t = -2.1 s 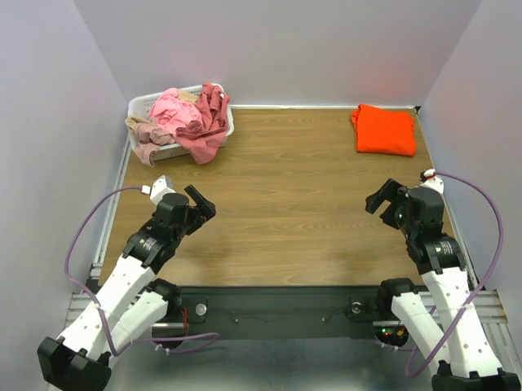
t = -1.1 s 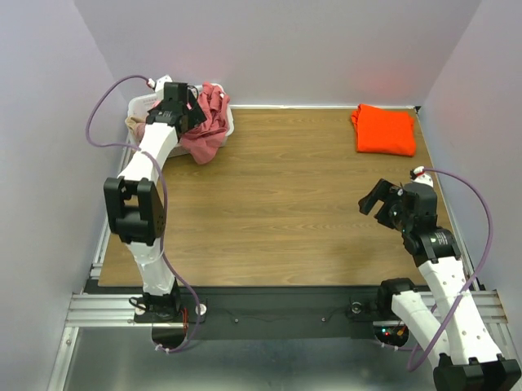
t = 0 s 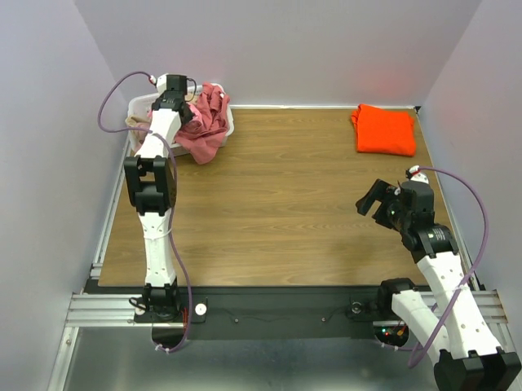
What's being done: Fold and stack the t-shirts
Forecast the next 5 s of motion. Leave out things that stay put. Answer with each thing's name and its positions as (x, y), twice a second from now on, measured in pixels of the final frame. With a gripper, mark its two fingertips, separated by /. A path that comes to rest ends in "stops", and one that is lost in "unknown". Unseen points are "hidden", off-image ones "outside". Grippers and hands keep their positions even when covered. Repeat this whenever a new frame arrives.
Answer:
bright pink t-shirt: (175, 112) (172, 105) (209, 87) (276, 126) (282, 214) (283, 226) (283, 226) (283, 226) (283, 226) (283, 225) (274, 207)
left gripper: (174, 105)/(184, 107) (168, 89)/(173, 90) (193, 60)/(198, 64) (236, 98)/(244, 100) (199, 168)/(217, 163) (211, 199)/(225, 214) (217, 208)/(225, 222) (220, 219)/(222, 223) (216, 220)/(218, 224) (215, 211)/(216, 215) (190, 182)/(192, 186)
right gripper: (360, 211)/(375, 219) (360, 211)/(375, 219) (361, 212)/(376, 219) (365, 212)/(379, 220) (369, 212)/(383, 220) (345, 232)/(363, 238) (322, 249)/(339, 250) (322, 249)/(334, 250) (323, 247)/(329, 248) (328, 234)/(331, 236) (350, 187)/(352, 192)

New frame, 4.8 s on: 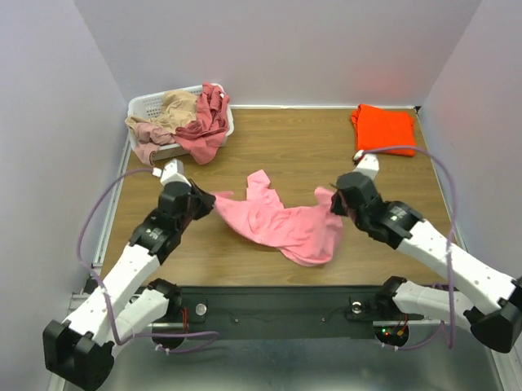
bright pink t-shirt: (282, 222) (258, 178) (263, 204) (285, 225) (294, 234) (294, 234) (294, 234) (296, 213) (288, 209) (278, 212) (277, 213)
left gripper: (213, 195)/(214, 200) (145, 154)/(148, 158) (113, 166)/(117, 170) (177, 142)/(179, 146) (210, 153)/(224, 169) (208, 143)/(227, 169) (226, 167)/(237, 189) (227, 190)/(245, 210) (234, 206)/(254, 230) (244, 220)/(263, 248) (235, 189)/(249, 211)
right gripper: (333, 207)/(335, 212) (386, 146)/(387, 152) (435, 131)/(436, 136) (403, 119)/(402, 125) (330, 150)/(347, 155) (329, 178)/(343, 182) (316, 195)/(329, 195) (296, 169)/(309, 168) (283, 166)/(297, 164) (273, 172)/(287, 169) (306, 187)/(319, 187)

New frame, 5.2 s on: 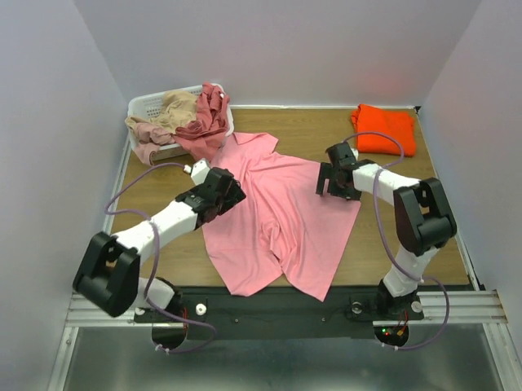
bright pink t-shirt: (277, 213) (281, 210) (287, 206) (291, 203) stops
left gripper: (231, 177)/(244, 196) (231, 171)/(244, 193) (231, 164)/(243, 189) (231, 170)/(244, 199) (230, 232)/(246, 267) (237, 247)/(245, 286) (242, 247)/(244, 285) (247, 247)/(244, 281) (247, 257)/(243, 283) (245, 275)/(242, 288) (243, 274)/(241, 278)
right gripper: (319, 193)/(332, 194) (329, 182)/(341, 184) (341, 173)/(353, 176) (351, 170)/(364, 175) (354, 191)/(367, 197) (356, 203)/(369, 209) (357, 210)/(369, 216) (355, 210)/(369, 217) (355, 213)/(369, 220) (357, 222)/(370, 229) (368, 226)/(378, 235)

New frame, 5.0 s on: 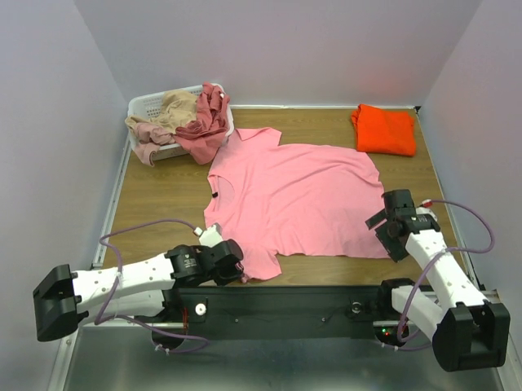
bright pink t-shirt: (290, 202) (290, 202) (290, 203) (290, 202) (290, 199) (291, 193) (292, 186) stops
left gripper: (243, 274)/(241, 278) (243, 274)/(241, 278) (241, 275)/(240, 279) (243, 269)/(242, 273) (245, 251)/(244, 255) (242, 224)/(241, 228) (238, 197)/(238, 202) (236, 181)/(236, 185) (235, 170)/(238, 179) (232, 147)/(244, 173) (227, 170)/(241, 197)
right gripper: (368, 226)/(378, 235) (371, 238)/(378, 247) (375, 245)/(379, 252) (375, 239)/(378, 245) (373, 226)/(377, 232) (372, 211)/(376, 216) (371, 195)/(375, 201) (369, 187)/(373, 192) (365, 184)/(370, 190) (355, 176)/(365, 185) (349, 191)/(362, 198)

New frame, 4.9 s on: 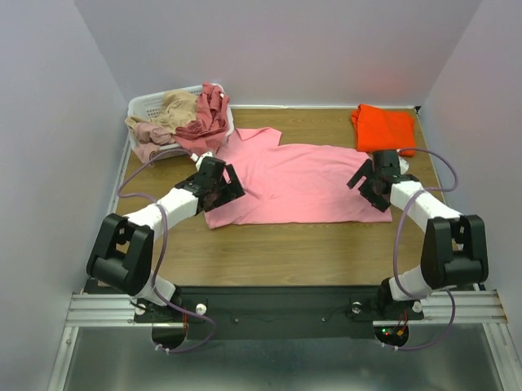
bright pink t-shirt: (292, 182) (294, 190) (291, 210) stops
left gripper: (229, 166)/(242, 194) (222, 181)/(237, 206) (212, 210)/(226, 231) (229, 184)/(244, 197) (246, 157)/(262, 163) (255, 150)/(268, 154) (255, 155)/(263, 158) (256, 156)/(260, 159) (255, 159)/(259, 161) (252, 163)/(256, 165) (251, 162)/(255, 165)
right gripper: (349, 186)/(361, 193) (350, 204)/(362, 213) (353, 223)/(365, 232) (354, 210)/(367, 218) (356, 197)/(368, 204) (356, 191)/(368, 197) (356, 191)/(368, 197) (356, 180)/(367, 186) (353, 168)/(363, 174) (351, 164)/(358, 170) (358, 168)/(362, 172)

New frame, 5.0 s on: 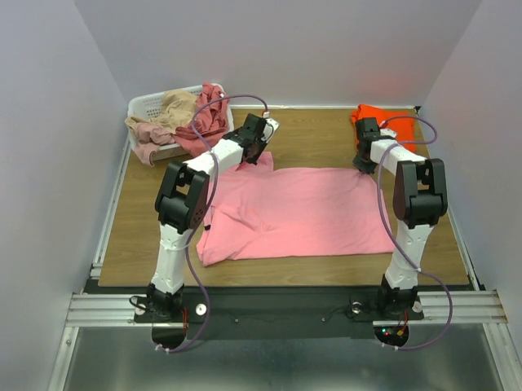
bright pink t-shirt: (290, 212) (291, 213) (292, 215) (292, 218) (292, 221) (293, 223) (293, 224) (294, 225) (294, 225) (294, 225) (293, 221)
left gripper: (250, 162)/(254, 165) (248, 172)/(252, 173) (250, 185)/(254, 187) (249, 200)/(253, 201) (249, 209)/(254, 211) (250, 222)/(255, 222) (248, 225)/(255, 227) (241, 196)/(275, 218) (209, 172)/(254, 167) (227, 216)/(251, 212) (222, 208)/(247, 200)
right gripper: (358, 169)/(362, 172) (358, 171)/(362, 174) (360, 176)/(364, 179) (362, 186)/(366, 190) (362, 185)/(367, 189) (363, 185)/(367, 189) (363, 191)/(367, 196) (360, 203)/(369, 210) (349, 190)/(363, 194) (338, 202)/(356, 207) (356, 200)/(374, 209)

